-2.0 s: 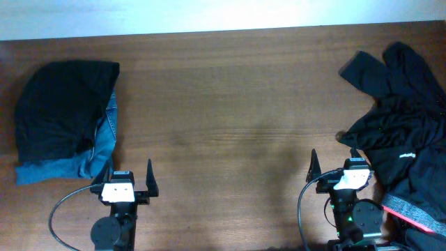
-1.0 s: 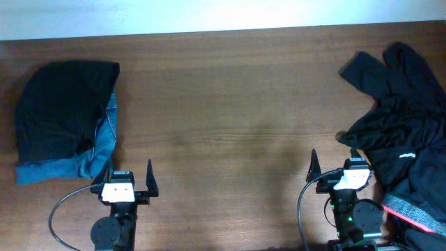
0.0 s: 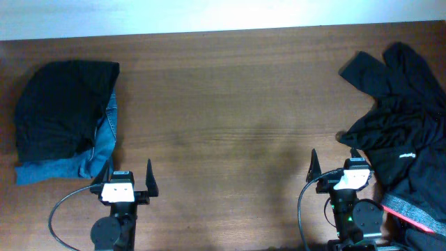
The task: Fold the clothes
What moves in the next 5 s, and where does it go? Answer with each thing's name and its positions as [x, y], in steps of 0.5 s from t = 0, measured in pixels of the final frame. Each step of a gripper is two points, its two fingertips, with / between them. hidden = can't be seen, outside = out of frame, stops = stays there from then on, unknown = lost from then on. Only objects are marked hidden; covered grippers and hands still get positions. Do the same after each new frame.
black leggings with red waistband: [413, 129] [413, 129] [413, 129] [413, 129] [413, 129] [413, 129] [406, 126] [376, 108] [347, 96] [319, 104] [290, 114]
black garment with white logo: [397, 138] [397, 138] [397, 138] [397, 138] [397, 138] [397, 138] [397, 139] [399, 146] [400, 152] stops
robot's left gripper: [109, 165]/[148, 163] [107, 163]/[147, 162] [100, 148]/[142, 146] [117, 129]/[154, 131] [118, 126]/[156, 128] [118, 125]/[155, 127] [117, 123]/[155, 125] stops
robot's right gripper: [315, 150]/[352, 149] [316, 151]/[353, 150] [334, 145]/[374, 150] [322, 136]/[360, 138] [373, 155]/[403, 180] [384, 189]/[404, 214] [389, 189]/[389, 189] [345, 83]/[345, 83] [254, 82]/[254, 82] [208, 101]/[209, 101] [182, 95]/[192, 81]

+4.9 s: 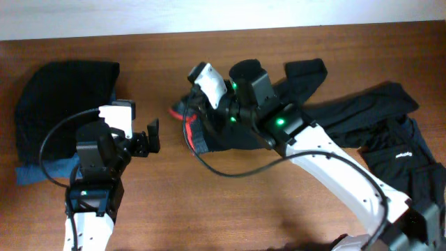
black leggings with red waistband: [290, 114] [288, 112] [287, 110] [287, 110] [287, 110] [287, 110] [287, 110] [287, 110] [287, 110] [280, 107] [237, 113]
robot's left gripper: [119, 120]/[156, 122] [119, 120]/[156, 122] [132, 116]/[167, 121] [152, 117]/[184, 125] [179, 128]/[206, 136] [175, 131]/[202, 130] [181, 137]/[205, 126] [192, 141]/[214, 128] [205, 131]/[205, 131] [182, 126]/[182, 126] [144, 133]/[144, 133]
robot's right gripper: [187, 101]/[188, 100] [217, 83]/[247, 69] [219, 77]/[250, 57] [227, 89]/[258, 69] [246, 107]/[279, 93] [248, 108]/[281, 96] [248, 108]/[282, 97] [248, 109]/[282, 98] [249, 110]/[283, 99] [254, 111]/[289, 103] [297, 118]/[334, 120]

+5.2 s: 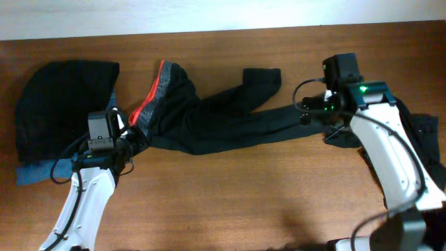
black garment with white logo: [399, 149] [399, 149] [399, 149] [405, 152] [412, 157] [418, 161] [419, 164] stops
robot's right gripper: [309, 117]/[344, 122] [326, 133]/[356, 141] [343, 147]/[354, 152] [360, 146]/[367, 150] [401, 150]/[408, 157] [375, 103]/[392, 113] [343, 106]/[367, 113] [336, 111]/[359, 117] [337, 107]/[356, 112] [337, 104]/[353, 109] [332, 108]/[333, 109]

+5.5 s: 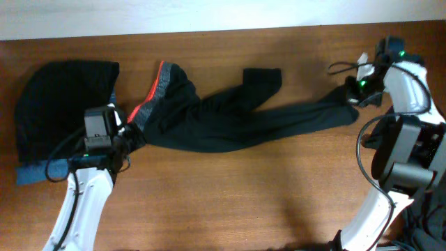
black leggings with red waistband: [224, 113] [210, 91] [195, 70] [210, 68] [220, 67] [244, 98] [238, 113] stops
robot's left gripper: [133, 134]/[133, 134] [94, 61]/[94, 61] [82, 33]/[83, 33] [115, 18]/[115, 18] [128, 21]/[128, 20] [141, 98]/[141, 98] [136, 123]/[137, 123] stops
robot's right gripper: [344, 102]/[344, 102] [378, 54]/[378, 54] [379, 57]/[379, 57] [382, 43]/[382, 43] [372, 48]/[372, 48] [367, 78]/[368, 79] [355, 117]/[358, 117] [345, 109]/[348, 110] [274, 74]/[291, 71] [265, 80]/[280, 80] [269, 82]/[270, 82]

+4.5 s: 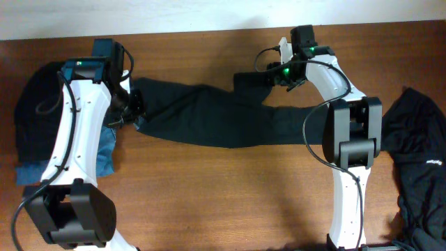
robot's left gripper: [134, 123]/[135, 123] [134, 123]/[135, 122] [134, 123]/[135, 123] [134, 122]/[135, 122] [134, 122]/[135, 122] [134, 122]/[135, 122] [134, 122]/[135, 122] [134, 120]/[135, 120] [134, 121]/[135, 121] [139, 131]/[139, 131] [143, 142]/[143, 142]
robot's right gripper: [265, 80]/[280, 80] [269, 82]/[270, 82] [288, 71]/[288, 71] [354, 67]/[354, 68] [351, 66]/[352, 67] [340, 35]/[340, 35] [346, 48]/[347, 51] [347, 79]/[350, 82] [335, 104]/[338, 106] [344, 119]/[348, 120] [342, 130]/[347, 132]

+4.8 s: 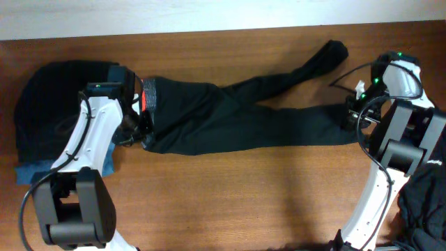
black leggings with red waistband: [242, 114] [242, 118] [242, 123] [242, 128] stops
robot's left gripper: [142, 140]/[142, 140] [143, 142]/[143, 142] [142, 157]/[142, 157] [134, 165]/[149, 161] [127, 145]/[159, 136] [140, 98]/[143, 97] [147, 99]/[152, 98] [150, 95]/[155, 94] [152, 101]/[156, 100] stops
robot's right gripper: [342, 129]/[346, 131] [353, 141]/[358, 143] [377, 151]/[382, 153] [378, 151]/[383, 153] [377, 151]/[382, 153] [357, 109]/[364, 112] [328, 61]/[345, 66] [319, 49]/[336, 55] [315, 57]/[331, 63] [317, 55]/[329, 60] [318, 57]/[318, 57]

